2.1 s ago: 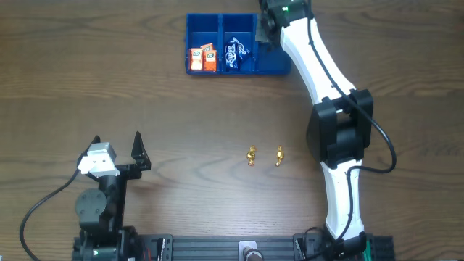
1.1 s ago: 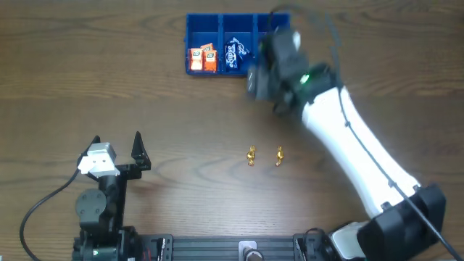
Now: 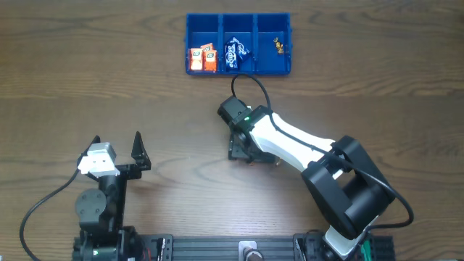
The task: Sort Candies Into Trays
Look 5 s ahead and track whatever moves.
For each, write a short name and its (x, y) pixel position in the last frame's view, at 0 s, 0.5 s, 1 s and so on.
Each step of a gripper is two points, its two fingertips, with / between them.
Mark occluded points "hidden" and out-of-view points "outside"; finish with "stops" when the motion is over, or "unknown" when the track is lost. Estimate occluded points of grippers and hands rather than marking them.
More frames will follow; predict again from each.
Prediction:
gold wrapped candy: (251, 155) (252, 155) (252, 154) hidden (273, 51) (272, 64) (275, 61) stops
robot's right gripper: (239, 154)/(263, 157) (248, 155)/(254, 156) (255, 125)/(260, 125) (276, 27)/(281, 27) (268, 39)/(283, 39) (269, 42)/(300, 44) (260, 86)/(296, 85) (263, 152)/(294, 153) (265, 156)/(293, 158) (270, 155)/(287, 157) (277, 156)/(281, 156)

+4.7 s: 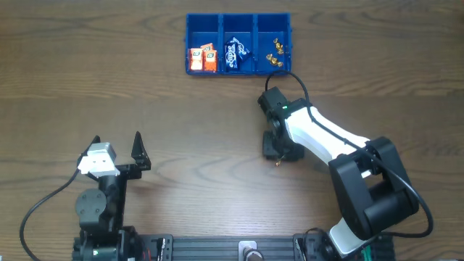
gold wrapped candy: (279, 156) hidden hidden (276, 43) (267, 54) (264, 55) (261, 55) stops
robot's right gripper: (274, 156)/(284, 157) (277, 156)/(282, 157) (279, 52)/(284, 52) (275, 41)/(279, 41) (265, 32)/(286, 34) (279, 15)/(317, 16) outside/(400, 0) (405, 114)/outside (351, 146)/(400, 149) (322, 134)/(363, 132) (317, 133)/(355, 131)

